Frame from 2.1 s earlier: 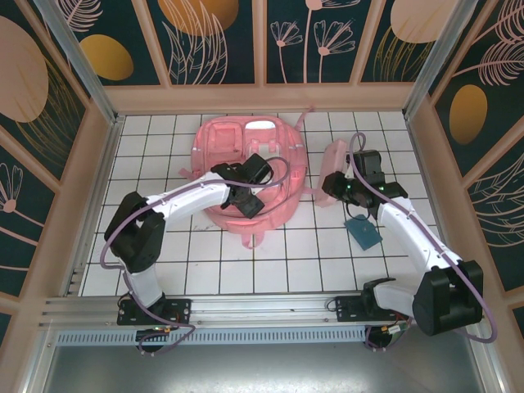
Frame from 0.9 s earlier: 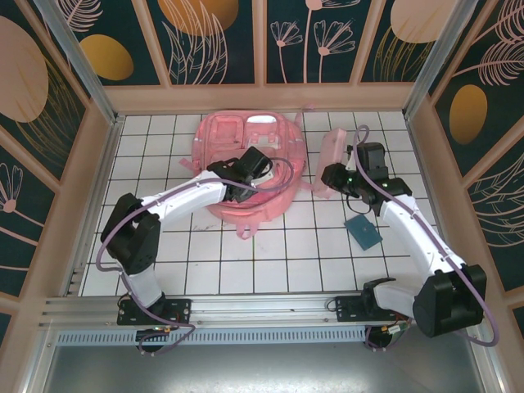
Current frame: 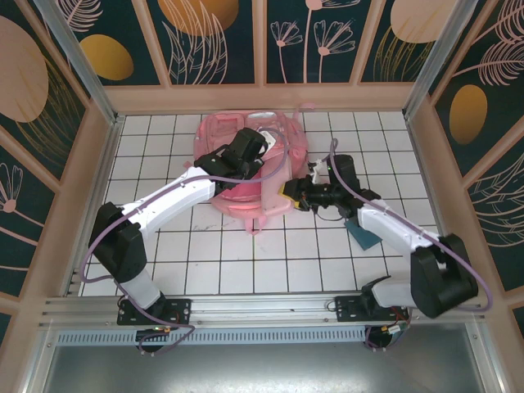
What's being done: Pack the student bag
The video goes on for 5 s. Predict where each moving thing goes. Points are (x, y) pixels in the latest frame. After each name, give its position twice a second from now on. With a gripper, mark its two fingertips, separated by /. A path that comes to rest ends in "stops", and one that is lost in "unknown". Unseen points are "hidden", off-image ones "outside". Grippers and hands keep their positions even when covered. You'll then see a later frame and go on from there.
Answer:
pink backpack: (251, 164) (250, 163) (244, 161) (244, 162) (243, 162) (240, 161) stops
pink pencil case: (276, 184) (254, 170) hidden hidden hidden hidden hidden hidden hidden hidden hidden
teal wallet: (363, 232) (363, 232) (363, 232) (363, 232) (363, 232) (363, 232) (363, 232) (363, 232) (362, 231) (336, 218) (331, 214)
robot's right gripper: (279, 193)/(283, 197) (247, 170)/(250, 175) (239, 157)/(244, 164) (248, 165)/(254, 174) (242, 167)/(245, 171) (237, 158)/(240, 161) (264, 183)/(268, 188) (333, 179)/(348, 194) (347, 221)/(364, 236) (319, 203)/(334, 217) (315, 212)/(331, 213)

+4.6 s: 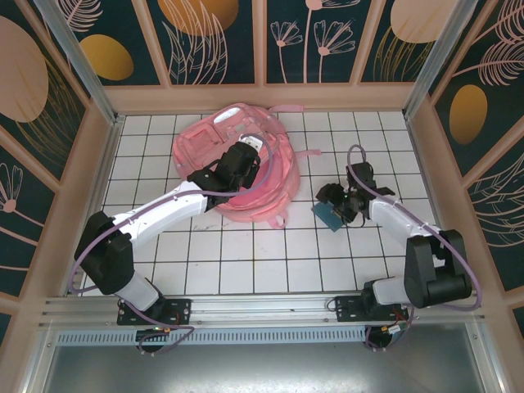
teal wallet: (330, 214) (331, 214) (332, 213) (337, 204) (311, 177) (282, 163) (261, 159) (253, 176) (255, 181) hidden hidden
robot's left gripper: (243, 160)/(244, 160) (242, 159)/(243, 160) (241, 159)/(242, 159) (240, 159)/(241, 160) (240, 159)/(241, 159) (238, 153)/(239, 154) (237, 153)/(238, 153) (237, 153)/(238, 153) (232, 156)/(253, 162) (186, 171)/(212, 166) (174, 185)/(193, 176)
robot's right gripper: (320, 198)/(335, 211) (314, 212)/(330, 212) (316, 216)/(329, 215) (331, 196)/(331, 196) (319, 170)/(319, 170) (271, 174)/(271, 174) (261, 149)/(263, 151) (254, 150)/(258, 155) (297, 168)/(303, 175) (264, 187)/(273, 194) (252, 180)/(257, 185)

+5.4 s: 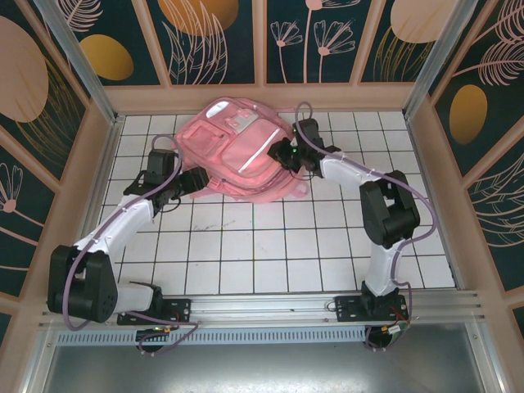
robot's left gripper: (187, 182)/(204, 176) (214, 192)/(226, 191) (220, 180)/(230, 180) (222, 182)/(231, 182) (220, 184)/(229, 186) (220, 185)/(229, 187) (219, 182)/(226, 183) (224, 182)/(224, 182) (236, 190)/(236, 190) (244, 192)/(255, 191) (205, 186)/(220, 178)
robot's right gripper: (269, 154)/(274, 158) (283, 168)/(293, 175) (273, 171)/(282, 177) (267, 164)/(276, 170) (264, 159)/(271, 165) (265, 158)/(268, 161) (264, 158)/(267, 160) (265, 158)/(267, 160) (260, 157)/(261, 158) (262, 162)/(270, 168) (249, 193)/(261, 190)

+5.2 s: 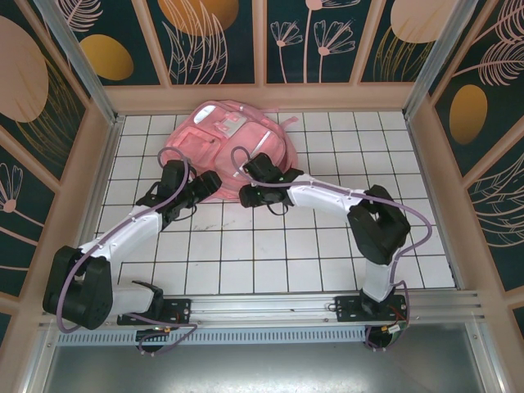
robot's left gripper: (201, 190)/(217, 180) (202, 193)/(217, 181) (214, 195)/(223, 185) (223, 189)/(227, 177) (222, 183)/(224, 177) (221, 187)/(221, 186) stops
robot's right gripper: (245, 198)/(255, 195) (245, 196)/(252, 196) (248, 197)/(248, 197) (240, 186)/(240, 186) (235, 188)/(235, 188) (265, 185)/(265, 185) (235, 199)/(247, 192) (238, 194)/(251, 188) (240, 195)/(249, 191) (247, 196)/(247, 196) (278, 173)/(278, 173)

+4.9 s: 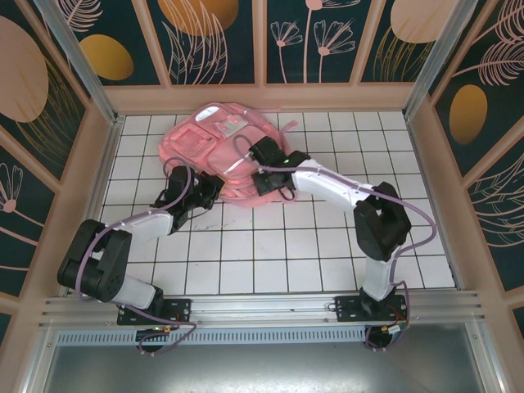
pink backpack: (227, 153) (227, 153) (227, 153) (228, 154) (228, 154) (229, 154) (229, 155) (234, 157) (242, 161) stops
robot's left gripper: (224, 182)/(224, 181) (222, 183)/(222, 182) (224, 180)/(224, 180) (225, 179)/(225, 179) (227, 180)/(227, 179) (228, 180)/(229, 179) (227, 183)/(227, 182) (225, 185)/(226, 183) (197, 189)/(206, 175) (216, 205)/(222, 193) (226, 202)/(230, 193)
robot's right gripper: (265, 182)/(265, 182) (257, 190)/(265, 186) (240, 195)/(250, 190) (243, 193)/(244, 193) (253, 189)/(253, 189) (260, 187)/(261, 187) (290, 168)/(290, 168) (293, 173)/(293, 173) (262, 188)/(262, 188) (239, 190)/(239, 190) (254, 196)/(266, 194)

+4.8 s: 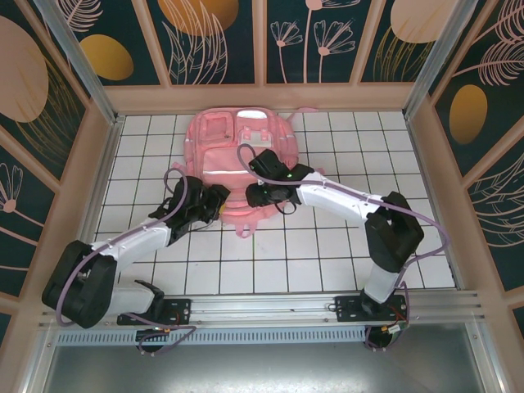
robot's left gripper: (225, 203)/(229, 193) (226, 202)/(227, 195) (226, 202)/(227, 196) (225, 198)/(225, 197) (225, 188)/(225, 187) (226, 187)/(226, 186) (227, 183)/(227, 183) (227, 184)/(227, 183) (227, 184)/(227, 183) (225, 187)/(225, 187) (225, 187)/(225, 187)
robot's right gripper: (252, 198)/(263, 195) (254, 196)/(267, 194) (247, 203)/(261, 199) (250, 193)/(265, 192) (243, 194)/(262, 192) (241, 202)/(262, 202) (251, 185)/(266, 186) (246, 193)/(257, 195) (249, 196)/(255, 197) (261, 193)/(262, 193) (266, 188)/(267, 188)

